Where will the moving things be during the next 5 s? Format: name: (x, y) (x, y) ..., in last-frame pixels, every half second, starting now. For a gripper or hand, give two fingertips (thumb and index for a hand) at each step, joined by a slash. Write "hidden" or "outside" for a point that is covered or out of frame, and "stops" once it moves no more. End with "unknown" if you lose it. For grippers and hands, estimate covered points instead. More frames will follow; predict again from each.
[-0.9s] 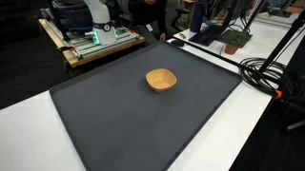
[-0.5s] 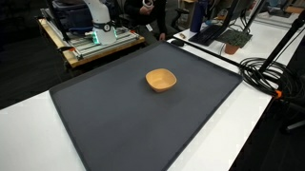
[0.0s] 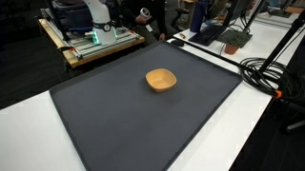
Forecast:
hand on the left: (142, 16)/(146, 20) (145, 2)/(149, 7) (143, 10)/(145, 15) (142, 7)/(145, 12) (142, 22)/(144, 26) outside outside outside outside outside outside
gripper: outside (148, 5)/outside (158, 21)/(157, 17) (154, 38)/(151, 35) (154, 43)/(151, 40) (152, 61)/(146, 58) (153, 63)/(147, 60) (156, 68)/(149, 65) (158, 74)/(153, 72) (157, 76)/(156, 75) (155, 75)/(154, 75)

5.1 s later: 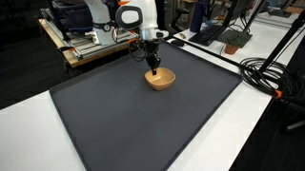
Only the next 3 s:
tan square bowl: (160, 78) (159, 77) (161, 74) (162, 71) (162, 70) (162, 70) (160, 73)
gripper: (155, 75)/(154, 75) (153, 73)/(153, 72) (155, 70)/(154, 70) stops

